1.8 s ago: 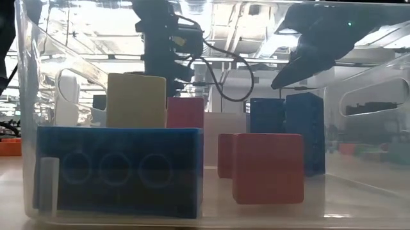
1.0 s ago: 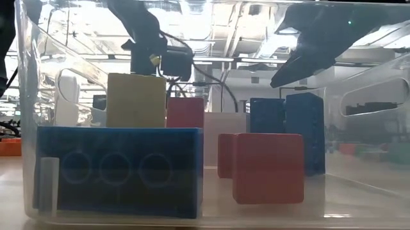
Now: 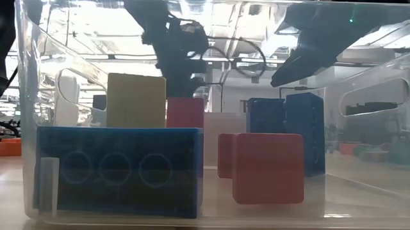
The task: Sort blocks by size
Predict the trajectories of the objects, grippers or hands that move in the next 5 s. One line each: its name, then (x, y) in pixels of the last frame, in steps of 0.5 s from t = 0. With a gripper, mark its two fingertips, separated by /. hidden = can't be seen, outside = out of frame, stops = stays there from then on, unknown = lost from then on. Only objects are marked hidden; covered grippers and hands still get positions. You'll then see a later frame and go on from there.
orange toy brick: hidden (195, 100) (208, 49) (220, 66) (258, 122) (283, 152) (288, 158) stops
robot's left gripper: (193, 114)/(189, 116) (202, 101)/(200, 99) (224, 42)/(218, 32) (242, 53)/(235, 34) (234, 59)/(220, 31) (216, 85)/(204, 74) (195, 62)/(187, 53) (185, 51)/(180, 42) (173, 64)/(166, 58) (164, 75)/(155, 71) (168, 79)/(161, 82)
robot's right gripper: (274, 79)/(272, 84) (277, 85)/(276, 89) (284, 103)/(284, 103) (301, 122)/(303, 120) (282, 115)/(287, 113) (278, 140)/(282, 136) (281, 151)/(284, 149) (291, 136)/(286, 131) (300, 145)/(288, 139) (303, 152)/(292, 148) (277, 142)/(273, 140)

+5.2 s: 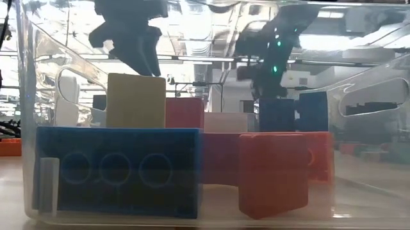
clear plastic bin: (217, 114) (217, 114) (217, 114) (217, 114) (217, 114) (217, 114) (217, 114) (217, 114) (217, 114) (228, 116) (231, 116)
orange toy brick: hidden hidden hidden hidden hidden hidden hidden (258, 75) (278, 48) (262, 100) (258, 114)
large blue toy brick: (119, 172) (119, 172) (119, 172) (119, 172) (119, 172) (119, 172) (119, 172) (119, 172) (119, 172) (143, 168) (149, 167)
pale yellow block: (136, 102) (136, 102) (136, 102) (136, 102) (136, 102) (136, 102) (136, 102) (136, 102) (136, 102) (149, 105) (152, 105)
red square block: (273, 174) (273, 174) (273, 174) (273, 174) (273, 174) (273, 174) (273, 174) (273, 174) (273, 174) (279, 169) (281, 168)
robot's left gripper: (161, 72)/(154, 76) (165, 82)/(161, 86) (151, 71)/(150, 70) (147, 80)/(146, 80) (146, 82)/(144, 82) (145, 83)/(143, 83) (145, 82)/(143, 83) (147, 81)/(145, 81) (150, 85)/(151, 86) (99, 100)/(96, 99) (77, 114)/(66, 118)
robot's right gripper: (255, 120)/(253, 118) (211, 112)/(212, 111) (232, 105)/(232, 105) (250, 125)/(245, 124) (249, 141)/(244, 139) (254, 149)/(249, 148) (261, 139)/(258, 138) (252, 43)/(240, 54) (297, 26)/(265, 49) (283, 82)/(246, 102) (270, 40)/(249, 52)

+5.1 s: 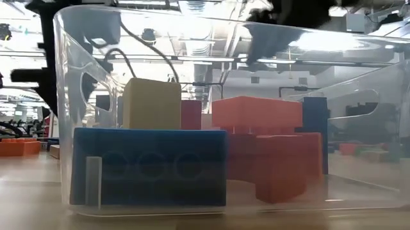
blue toy brick: (51, 146) (51, 146) (81, 126) (142, 65) (161, 37) (146, 79) (134, 109) (131, 115) stops
long wooden block: (58, 151) (58, 151) (58, 151) (58, 151) (58, 151) (58, 151) (58, 151) (97, 104) (146, 45) (174, 33) (181, 94)
robot's left gripper: (79, 119)/(67, 123) (74, 139)/(51, 145) (73, 144)/(61, 147) (160, 68)/(153, 62) (188, 14)/outside (162, 47)/(128, 3) (83, 140)/(51, 144) (79, 151)/(62, 155) (148, 64)/(139, 62) (197, 28)/(184, 14) (198, 17)/outside
robot's right gripper: (271, 57)/(253, 64) (287, 71)/(274, 77) (292, 77)/(281, 83) (285, 86)/(280, 89) (283, 88)/(280, 91) (282, 88)/(279, 91) (285, 86)/(281, 89) (284, 85)/(280, 88) (284, 85)/(280, 88) (284, 85)/(280, 88) (295, 92)/(290, 93)

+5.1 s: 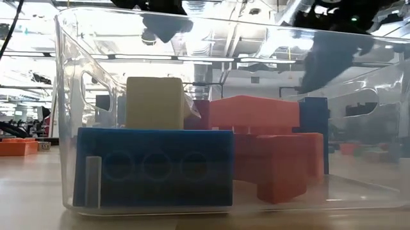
orange toy brick: (255, 114) (255, 114) (255, 114) (255, 114) (255, 114) (255, 114) (255, 114) (256, 113) (259, 112) (263, 111) (264, 111)
blue toy brick: hidden hidden hidden hidden hidden hidden (272, 63) (279, 26) (299, 63) (318, 100) (325, 114)
robot's left gripper: (194, 21)/outside (211, 57)/(206, 54) (201, 77)/(195, 78) (195, 86)/(189, 88) (180, 77)/(173, 76) (169, 81)/(161, 80) (163, 87)/(156, 87) (166, 75)/(164, 72) (164, 74)/(161, 71) (179, 86)/(181, 82) (211, 123)/(219, 123)
robot's right gripper: (307, 95)/(302, 96) (306, 121)/(305, 116) (314, 141)/(306, 135) (317, 154)/(307, 149) (306, 150)/(301, 147) (287, 118)/(283, 116) (277, 61)/(265, 68) (297, 21)/(272, 48) (272, 58)/(255, 71) (251, 103)/(248, 104) (254, 91)/(253, 90)

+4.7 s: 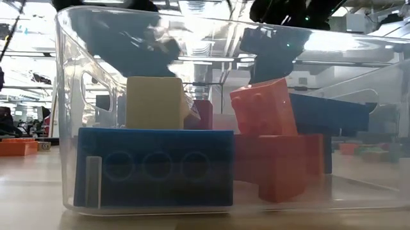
dark red block: hidden hidden hidden hidden hidden hidden hidden hidden (213, 56) (206, 34) hidden
robot's left gripper: (192, 107)/(197, 106) (219, 127)/(227, 127) (220, 134)/(229, 134) (221, 146)/(229, 148) (220, 144)/(225, 145) (220, 131)/(228, 131) (220, 148)/(231, 149) (230, 125)/(234, 126) (233, 39)/(229, 29) (245, 41)/(237, 15) (243, 63)/(228, 22)
robot's right gripper: (244, 100)/(243, 100) (259, 87)/(259, 88) (261, 83)/(259, 84) (260, 79)/(257, 82) (262, 83)/(260, 86) (262, 83)/(260, 85) (262, 83)/(260, 86) (267, 89)/(264, 91) (282, 113)/(281, 113) (292, 115)/(295, 116) (316, 130)/(316, 127)

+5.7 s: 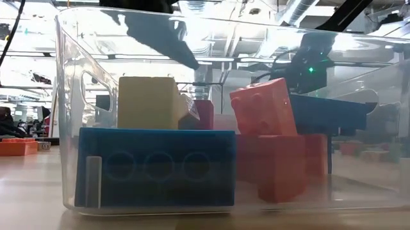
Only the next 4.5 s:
blue toy brick: hidden hidden hidden hidden (255, 53) (229, 118) stops
tan wooden block: (375, 156) (375, 156) (375, 156) (375, 156) (375, 156) (375, 156) (375, 156) (375, 156) (357, 132) (284, 10)
robot's left gripper: (199, 63)/(192, 57) (173, 77)/(171, 76) (154, 76)/(154, 75) (148, 84)/(149, 82) (147, 82)/(149, 79) (142, 88)/(143, 85) (143, 87)/(144, 84) (140, 90)/(141, 87) stops
robot's right gripper: (319, 149)/(313, 147) (319, 154)/(314, 152) (286, 114)/(282, 115) (299, 7)/(279, 24) (299, 13)/(264, 46) (342, 107)/(326, 109) (378, 144)/(352, 142) (403, 157)/(372, 154) (372, 153)/(358, 152) outside/(270, 4)

